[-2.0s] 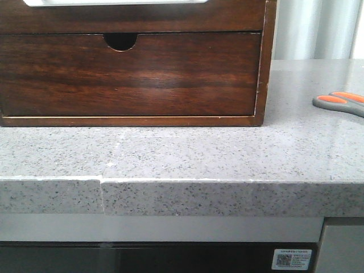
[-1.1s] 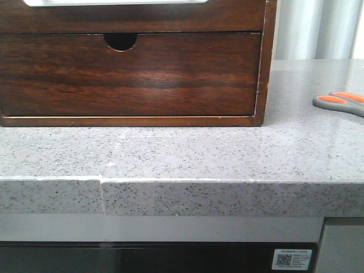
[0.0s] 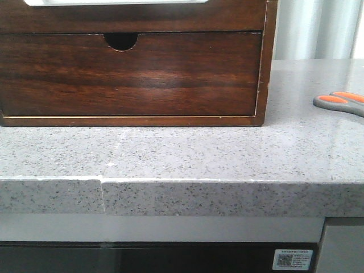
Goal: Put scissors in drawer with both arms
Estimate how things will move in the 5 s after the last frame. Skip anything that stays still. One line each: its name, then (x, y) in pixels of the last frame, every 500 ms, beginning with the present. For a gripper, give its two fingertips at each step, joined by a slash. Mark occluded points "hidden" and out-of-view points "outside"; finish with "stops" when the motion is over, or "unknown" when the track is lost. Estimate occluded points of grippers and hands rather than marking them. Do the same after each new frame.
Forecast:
wooden drawer with white handle: (132, 15) (132, 15) (132, 15) (132, 15) (132, 15) (132, 15) (132, 15) (133, 14) (137, 13) (143, 14) (147, 19)
left gripper: outside outside outside outside outside outside (91, 19)/(86, 24) (90, 2)/(86, 7) outside outside (55, 2)/(51, 9)

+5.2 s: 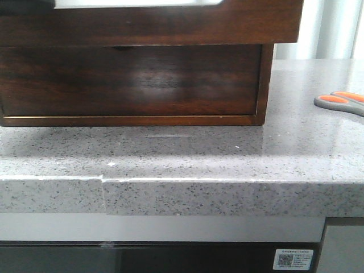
gray and orange scissors: (347, 105) (347, 105) (347, 105) (347, 105) (347, 105) (347, 96) (347, 83) hidden hidden hidden hidden
right gripper: outside outside outside outside (354, 113)/(363, 107) (356, 106)/(363, 100) (361, 94)/(363, 89) outside outside outside outside

